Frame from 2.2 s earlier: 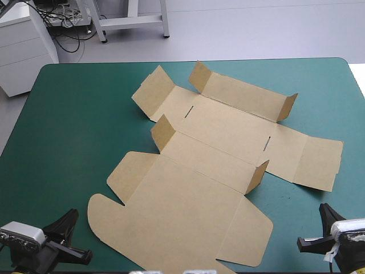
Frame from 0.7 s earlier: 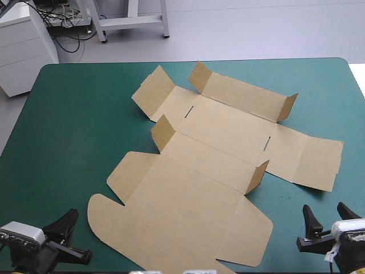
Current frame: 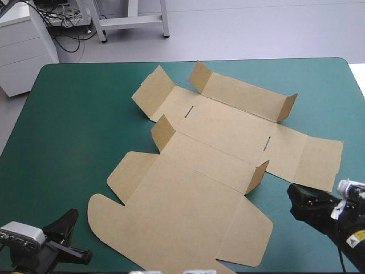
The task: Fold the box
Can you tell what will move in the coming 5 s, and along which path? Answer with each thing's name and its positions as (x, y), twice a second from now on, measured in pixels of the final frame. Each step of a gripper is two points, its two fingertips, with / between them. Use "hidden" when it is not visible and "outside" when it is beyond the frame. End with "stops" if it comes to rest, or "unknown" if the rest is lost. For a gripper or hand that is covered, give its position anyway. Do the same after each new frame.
brown cardboard box: (210, 174) (210, 174) (210, 174) (207, 173) (201, 173) (215, 178) (209, 174) (198, 175) (188, 177) (186, 180) (186, 180)
right gripper: (290, 192)/(303, 189) (267, 175)/(282, 174) (249, 166)/(269, 173) (242, 169)/(260, 177) (249, 175)/(253, 177) (261, 144)/(264, 143) (236, 125)/(239, 122) (212, 123)/(213, 120) (190, 123)/(190, 118) (188, 125)/(190, 112) (193, 114)/(202, 98)

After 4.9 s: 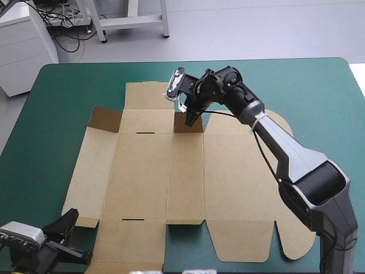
left gripper: (72, 209)/(77, 210) (72, 209)/(77, 210) (70, 208)/(78, 210) (59, 206)/(83, 211) (25, 194)/(54, 197) (20, 180)/(47, 184) (33, 173)/(55, 179) (45, 167)/(62, 175) (58, 160)/(68, 172) (64, 165)/(75, 173) (69, 170)/(82, 175)
right gripper: (190, 115)/(198, 98) (207, 109)/(220, 96) (238, 94)/(258, 84) (263, 103)/(289, 96) (294, 153)/(323, 147) (307, 185)/(338, 179) (310, 195)/(341, 189) (312, 201)/(342, 195) (314, 206)/(344, 200) stops

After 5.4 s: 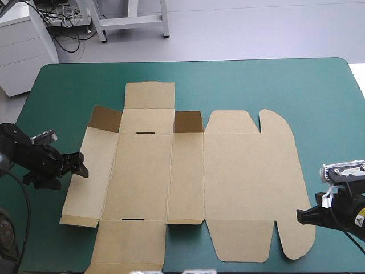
brown cardboard box: (186, 180) (192, 179) (199, 178) (201, 178) (204, 177) (193, 176) (189, 177) (190, 180) (193, 180) (200, 180) (201, 180)
left gripper: (74, 174)/(87, 176) (82, 176)/(99, 175) (91, 178)/(110, 174) (97, 180)/(121, 175) (106, 183)/(119, 181) (99, 163)/(103, 165) (118, 131)/(121, 133) (146, 113)/(148, 117) (155, 112)/(156, 115) (165, 116)/(165, 119) (167, 119)/(167, 122)
right gripper: (315, 208)/(345, 203) (315, 208)/(345, 203) (315, 208)/(345, 203) (315, 208)/(345, 203) (315, 208)/(345, 203) (315, 208)/(345, 203) (315, 209)/(345, 203) (315, 209)/(345, 204) (315, 209)/(345, 203) (315, 209)/(345, 203) (315, 179)/(334, 176)

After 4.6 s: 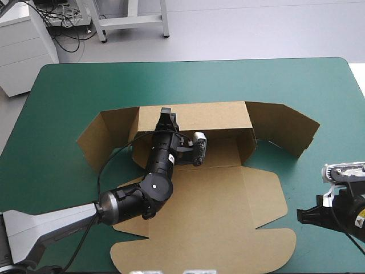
brown cardboard box: (201, 180) (201, 180) (201, 180) (201, 180) (201, 180) (201, 180) (201, 180) (198, 182) (195, 183) stops
right gripper: (315, 209)/(345, 203) (315, 176)/(333, 172) (298, 115)/(304, 114) (281, 96)/(285, 95) (273, 105)/(276, 104) (271, 98)/(277, 97) (260, 93)/(288, 91) (262, 108)/(290, 106) (265, 124)/(293, 122) (261, 139)/(287, 135) (246, 147)/(266, 139)

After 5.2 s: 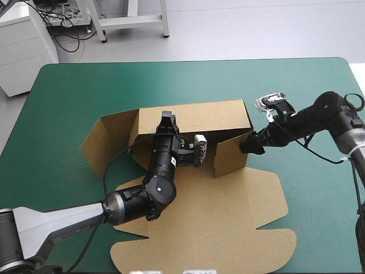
brown cardboard box: (193, 184) (193, 184) (193, 183) (194, 181) (198, 179) (204, 176) (208, 174) (207, 171) (206, 168) stops
left gripper: (167, 119)/(168, 123) (167, 119)/(168, 123) (167, 119)/(167, 122) (167, 118)/(168, 122) (169, 120)/(169, 129) (171, 122)/(171, 138) (172, 123)/(172, 144) (160, 116)/(162, 139) (149, 110)/(152, 134) (131, 103)/(137, 127) (60, 99)/(75, 108)
right gripper: (241, 150)/(259, 140) (228, 151)/(246, 142) (227, 143)/(247, 138) (232, 140)/(247, 134) (236, 135)/(246, 130) (239, 130)/(246, 127) (242, 125)/(246, 123) (239, 121)/(244, 119) (237, 118)/(242, 115) (235, 114)/(240, 112) (235, 114)/(240, 112)

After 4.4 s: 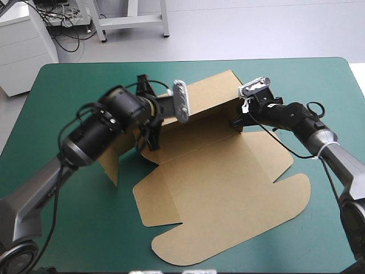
brown cardboard box: (205, 166) (205, 166) (205, 166) (203, 160) (201, 157) (198, 161) (196, 168) (198, 178) (200, 184) (199, 170) (196, 168)
left gripper: (139, 104)/(144, 129) (68, 100)/(82, 110) (38, 113)/(50, 120) (36, 119)/(47, 127) stops
right gripper: (235, 114)/(240, 112) (235, 114)/(240, 112) (235, 114)/(240, 112) (237, 111)/(242, 110) (243, 108)/(247, 107) (249, 108)/(253, 107) (247, 113)/(251, 113) (246, 121)/(250, 121) (245, 126)/(249, 125) (239, 112)/(248, 112) (229, 105)/(256, 105)

